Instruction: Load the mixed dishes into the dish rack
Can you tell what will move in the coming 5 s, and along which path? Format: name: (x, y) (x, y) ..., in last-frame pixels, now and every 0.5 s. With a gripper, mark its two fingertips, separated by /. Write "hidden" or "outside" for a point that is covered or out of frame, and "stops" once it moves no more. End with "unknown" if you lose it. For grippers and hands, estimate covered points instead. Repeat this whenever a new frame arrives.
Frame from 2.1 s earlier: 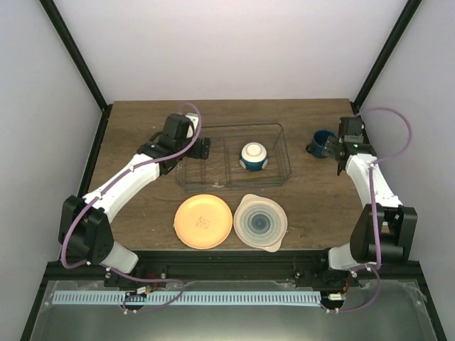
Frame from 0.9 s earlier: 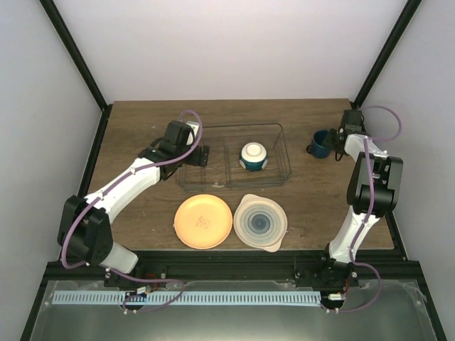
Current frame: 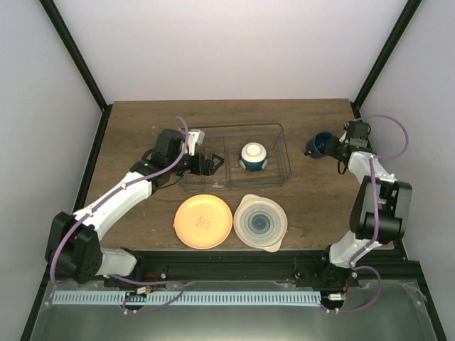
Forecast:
blue mug: (319, 145) (313, 136) (292, 148) (277, 147) (270, 149) (264, 150) (260, 151) (259, 151) (258, 151) (257, 151) (255, 152)
robot's left gripper: (205, 158)/(224, 161) (225, 166)/(238, 168) (238, 168)/(246, 167) (246, 173)/(252, 172) (250, 171)/(254, 170) (252, 167)/(256, 167) (254, 168)/(256, 167) (255, 168)/(257, 167) (253, 167)/(254, 166) (251, 166)/(252, 166) (248, 166)/(249, 166)
robot's right gripper: (332, 147)/(333, 148) (326, 136)/(327, 136) (303, 146)/(304, 146) (288, 143)/(289, 143) (277, 146)/(277, 145) (273, 146)/(274, 146) (272, 146)/(273, 146) (270, 147)/(271, 147) (270, 147)/(271, 147) (268, 147)/(269, 146) (264, 148)/(265, 147)

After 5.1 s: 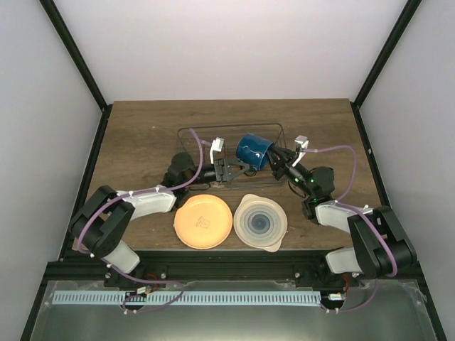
blue mug: (254, 152) (253, 154) (253, 149) (247, 144) (240, 143) (238, 156) (250, 163) (257, 165) (261, 165) (268, 165) (269, 164)
robot's left gripper: (248, 165)/(248, 165) (247, 167)/(247, 167) (243, 158)/(243, 158) (238, 154)/(239, 154) (231, 151)/(232, 152) (228, 164)/(230, 165) (239, 169)/(241, 170) (246, 169)/(247, 170) (252, 171)/(253, 172) (258, 170)/(259, 171) (256, 164)/(263, 170)
robot's right gripper: (264, 148)/(265, 147) (263, 150)/(263, 149) (261, 154)/(264, 152) (259, 155)/(265, 152) (263, 152)/(276, 148) (267, 150)/(288, 147) (268, 151)/(288, 148) (269, 151)/(290, 149) stops

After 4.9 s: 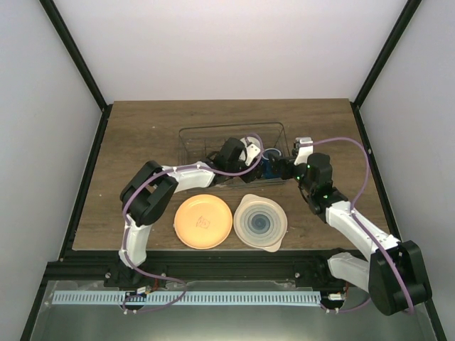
robot's left gripper: (257, 165)/(263, 170) (250, 160)/(260, 168) (250, 166)/(260, 175) (249, 166)/(259, 176) (246, 164)/(256, 177) (237, 159)/(251, 177) (233, 151)/(249, 170) (221, 149)/(240, 167) (235, 183)/(250, 204) (243, 195)/(257, 215) (246, 187)/(261, 206)
robot's right gripper: (268, 155)/(291, 152) (270, 154)/(293, 151) (271, 153)/(294, 150) (271, 153)/(294, 151) (270, 154)/(293, 151) (269, 155)/(293, 152) (269, 152)/(293, 150) (264, 140)/(288, 138) (262, 148)/(286, 146) (258, 154)/(281, 152) (252, 153)/(274, 151)

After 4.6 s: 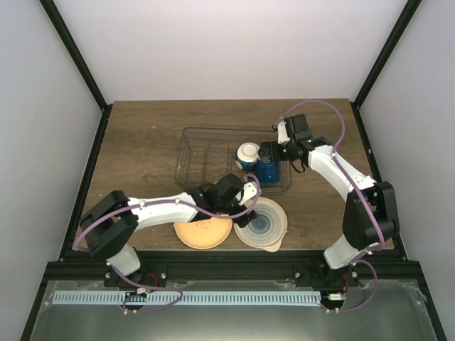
blue mug: (267, 170) (267, 164) (265, 162) (264, 162) (264, 160) (263, 158) (263, 155) stops
wire dish rack: (234, 160) (234, 153) (234, 151) (235, 149) (235, 147) (235, 145) (235, 143) stops
teal and white bowl: (249, 156) (250, 150) (250, 148) (250, 147) (250, 145) (250, 142) (249, 139) stops
robot's left gripper: (244, 196)/(257, 215) (246, 186)/(261, 205) (250, 183)/(264, 201) (251, 182)/(265, 201) (251, 181)/(266, 200) (256, 179)/(271, 197) (264, 170)/(278, 188) (249, 173)/(265, 191) (202, 174)/(225, 186) (170, 149)/(195, 152) (170, 156)/(194, 158)
robot's right gripper: (258, 154)/(281, 152) (251, 153)/(273, 150) (248, 151)/(268, 149) (246, 153)/(266, 152) (247, 157)/(267, 156) (266, 133)/(292, 132) (277, 140)/(305, 141) (286, 149)/(314, 150) (273, 175)/(294, 174) (240, 198)/(255, 193) (224, 205)/(236, 201)

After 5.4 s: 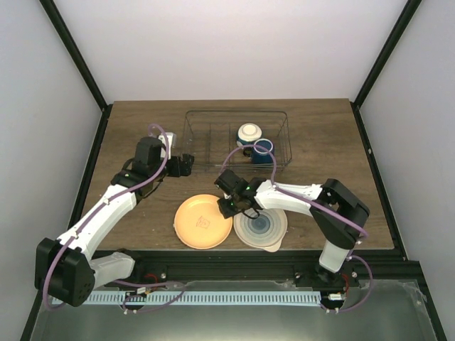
orange plate: (203, 222) (203, 222) (203, 221) (214, 194) (220, 182) (225, 184) (225, 186) (228, 187) (232, 176) (235, 166) (230, 116)
robot's left gripper: (170, 157)/(194, 159) (170, 157)/(194, 159) (171, 166)/(194, 168) (183, 176)/(202, 180) (195, 182)/(209, 185) (203, 185)/(205, 186) (201, 185)/(202, 185) (204, 185)/(204, 185) (205, 183)/(206, 183) (198, 178)/(213, 186) (182, 176)/(203, 182)
robot's right gripper: (221, 211)/(230, 207) (224, 209)/(227, 208) (226, 207)/(227, 207) (239, 181)/(240, 181) (247, 170)/(247, 170) (252, 171)/(253, 171) (241, 172)/(253, 168) (246, 177)/(258, 171) (242, 180)/(244, 178) (248, 165)/(250, 164) (249, 113)/(252, 110)

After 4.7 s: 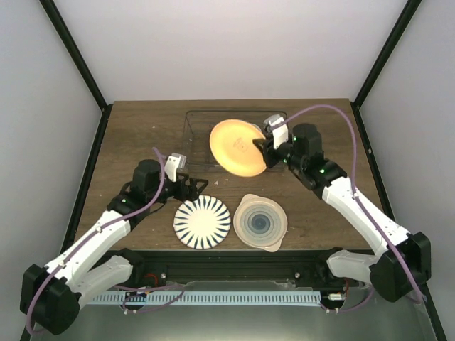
orange plate: (239, 148) (227, 115) (220, 118) (219, 116) (217, 122) stops
robot's left gripper: (190, 176)/(208, 183) (181, 176)/(202, 182) (180, 176)/(202, 181) (177, 176)/(199, 180) (178, 175)/(198, 179) (177, 176)/(198, 179) (170, 183)/(193, 183) (159, 204)/(182, 200) (164, 220)/(187, 216) (166, 221)/(185, 217) (172, 216)/(188, 213)
robot's right gripper: (254, 141)/(257, 140) (238, 101)/(241, 98) (230, 112)/(232, 109) (229, 110)/(230, 107) (226, 113)/(227, 111) (224, 121)/(225, 117) (230, 124)/(234, 111) (242, 109)/(252, 95) (230, 144)/(237, 138) (235, 159)/(242, 154) (245, 171)/(252, 168)

